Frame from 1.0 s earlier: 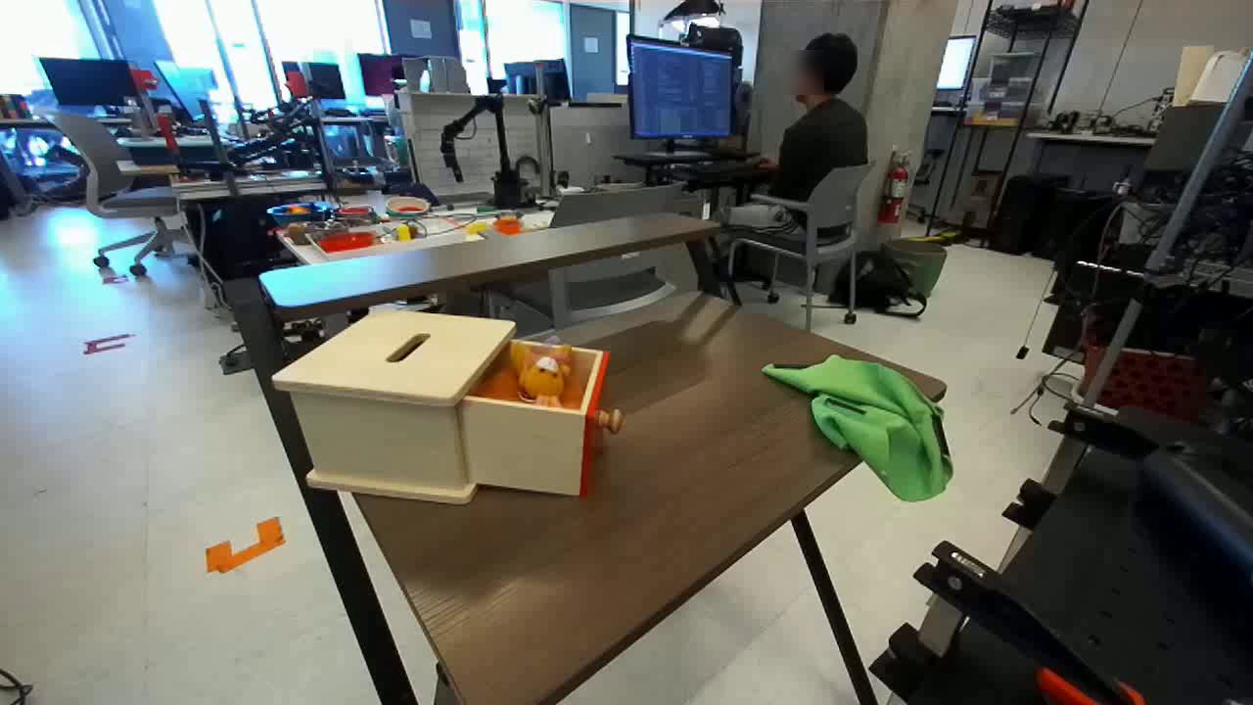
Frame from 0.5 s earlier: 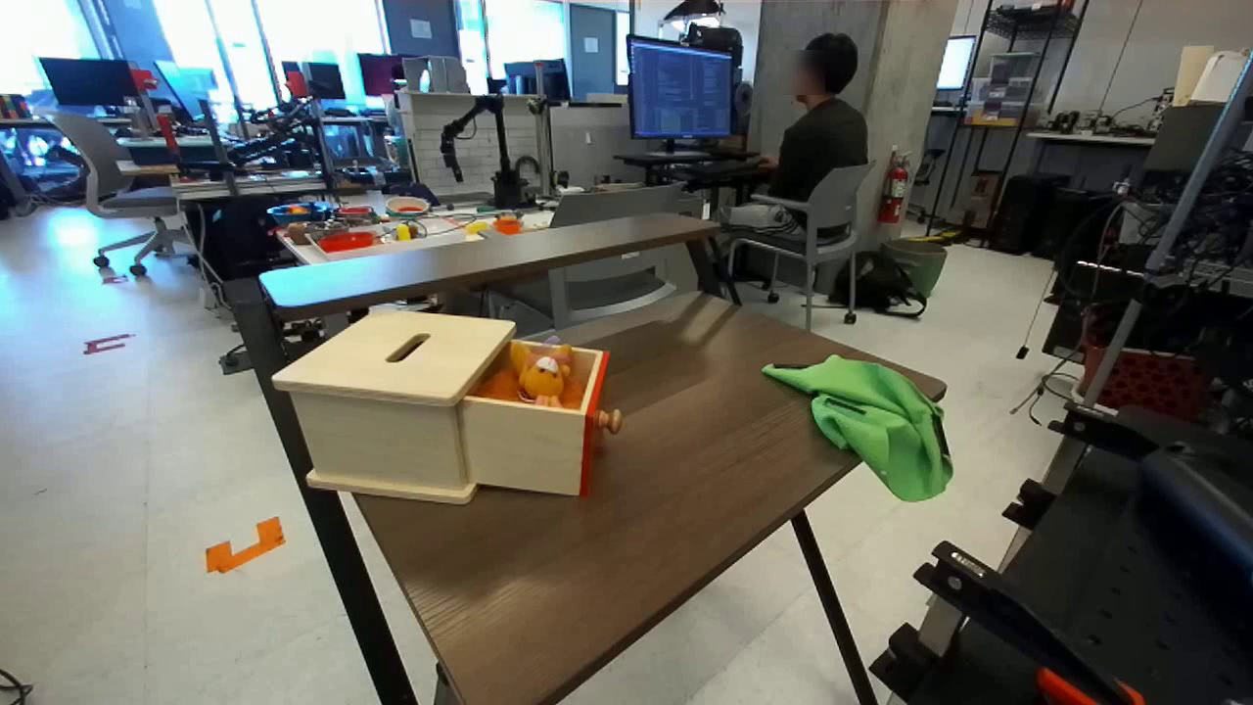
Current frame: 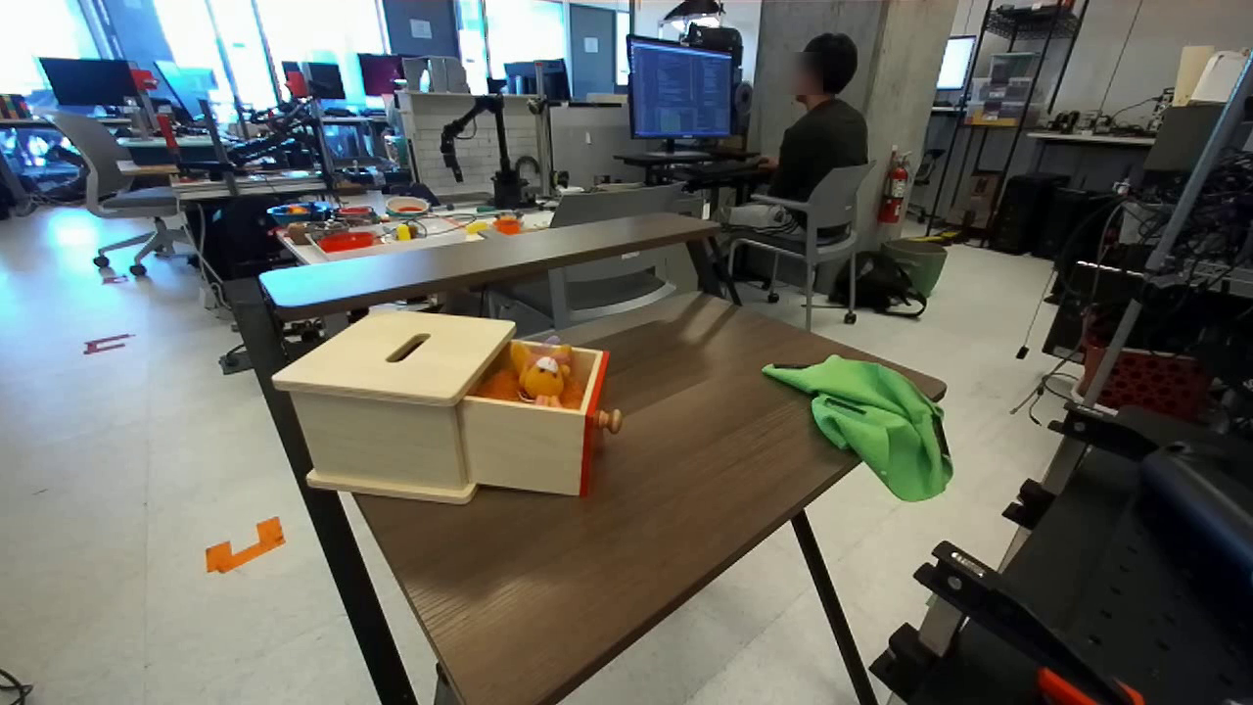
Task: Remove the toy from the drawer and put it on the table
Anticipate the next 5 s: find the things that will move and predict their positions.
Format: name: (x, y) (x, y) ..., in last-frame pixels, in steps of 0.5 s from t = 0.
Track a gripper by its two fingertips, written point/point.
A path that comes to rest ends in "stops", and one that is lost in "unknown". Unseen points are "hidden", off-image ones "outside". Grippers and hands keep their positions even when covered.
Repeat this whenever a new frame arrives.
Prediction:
orange plush toy: (542, 376) (542, 376) (542, 376) (542, 376) (542, 376) (542, 376) (542, 376) (542, 376) (543, 381) (545, 384) (558, 334)
gripper: outside (1180, 52)/(1074, 36) (870, 180)/(751, 164) (781, 218)/(669, 203) (764, 235)/(660, 226) (676, 301)/(582, 304) (607, 337)/(515, 348) (590, 348)/(503, 367) (584, 359)/(531, 372) (551, 376)/(540, 379) (542, 366)/(534, 368)

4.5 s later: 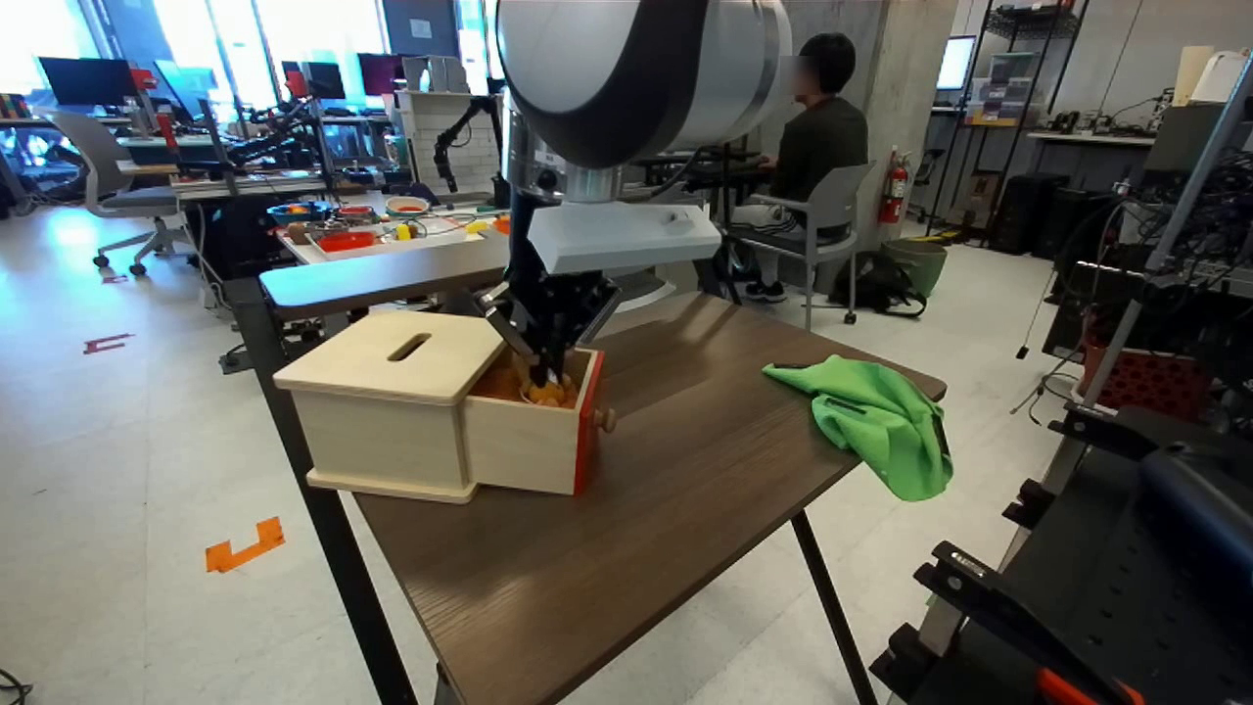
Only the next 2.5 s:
orange plush toy: (544, 388) (557, 337) (570, 287) (664, 291) (742, 384) (770, 443)
gripper: (551, 376)/(540, 379) (543, 367)/(535, 369) (542, 280)/(533, 281) (687, 277)/(680, 278) (779, 374)/(772, 375) (780, 448)/(772, 450)

